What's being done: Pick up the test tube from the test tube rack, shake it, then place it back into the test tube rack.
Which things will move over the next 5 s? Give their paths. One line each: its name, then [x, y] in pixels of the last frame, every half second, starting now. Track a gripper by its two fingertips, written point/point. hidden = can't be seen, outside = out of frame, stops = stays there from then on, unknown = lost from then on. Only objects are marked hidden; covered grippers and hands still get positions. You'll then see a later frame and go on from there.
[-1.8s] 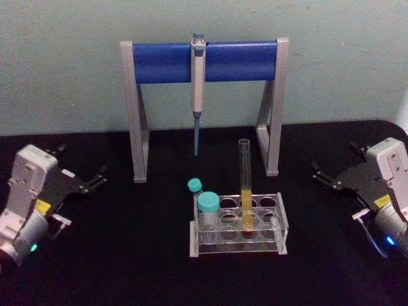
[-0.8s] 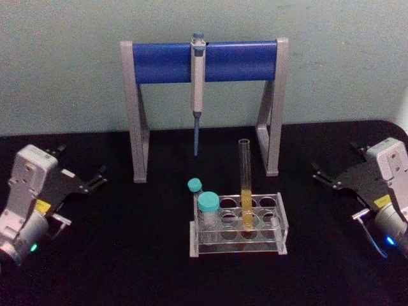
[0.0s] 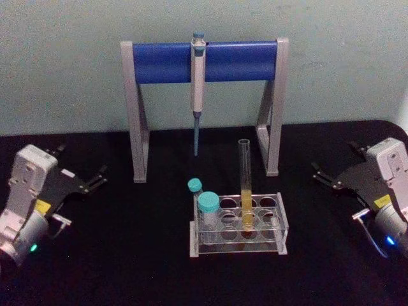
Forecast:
robot's right gripper: [316, 163]/[353, 143] [311, 169]/[348, 148] [294, 185]/[329, 164] [266, 194]/[298, 172] [240, 192]/[271, 169] [227, 185]/[257, 164] [225, 179]/[256, 158] [225, 177]/[255, 157] [228, 174]/[250, 159] [236, 169]/[244, 164] [237, 169]/[244, 164]

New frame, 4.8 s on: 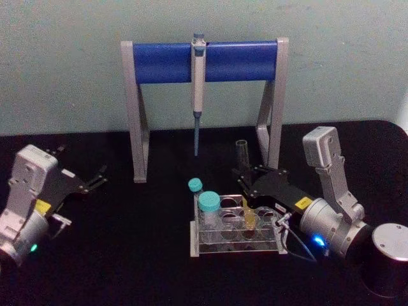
glass test tube with yellow liquid: [246, 188] [248, 184] [252, 173] [253, 156] [248, 145] [251, 145] [259, 153] [248, 154] [247, 144] [259, 138] [269, 147]
robot's right gripper: [237, 169]/[244, 164] [238, 165]/[246, 160] [244, 158]/[252, 153] [249, 134]/[257, 128] [242, 128]/[250, 122] [249, 117]/[257, 112] [267, 130]/[275, 124] [236, 145]/[244, 139] [241, 124]/[249, 119] [250, 122]/[258, 116] [266, 129]/[274, 123]

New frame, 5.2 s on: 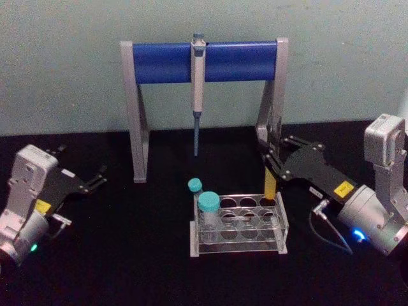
glass test tube with yellow liquid: [273, 154] [245, 166] [243, 142] [256, 134] [262, 146] [268, 159] [245, 155] [244, 145] [253, 140] [255, 142] [255, 147]
robot's right gripper: [264, 140]/[272, 134] [238, 149]/[245, 143] [238, 123]/[245, 118] [250, 118]/[258, 113] [263, 118]/[271, 113] [261, 143]/[269, 137] [232, 146]/[239, 140] [235, 127]/[243, 122] [248, 124]/[256, 118] [248, 125]/[256, 120] [249, 131]/[257, 125]

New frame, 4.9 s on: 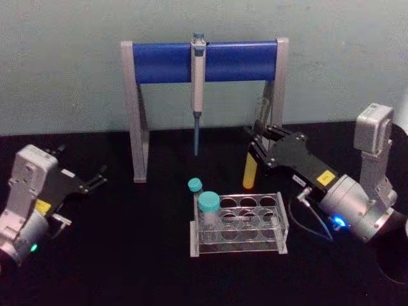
glass test tube with yellow liquid: [255, 144] [256, 158] [255, 167] [253, 172] [252, 180] [251, 187] [249, 194] [248, 193] [247, 191] stops
robot's right gripper: [249, 128]/[256, 123] [252, 142]/[260, 136] [248, 150]/[256, 144] [247, 155]/[254, 150] [245, 166]/[253, 160] [244, 173]/[252, 168] [243, 176]/[250, 171] [242, 177]/[250, 171] [237, 179]/[253, 168] [231, 184]/[260, 163] [233, 184]/[263, 162]

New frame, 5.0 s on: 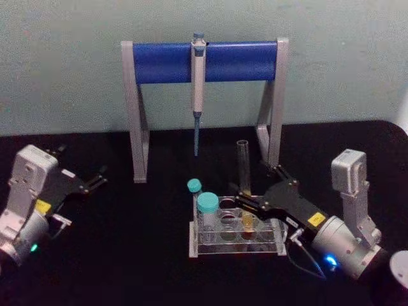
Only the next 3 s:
robot's right gripper: [233, 184]/[263, 162] [274, 176]/[308, 160] [298, 189]/[336, 178] [294, 201]/[330, 190] stops

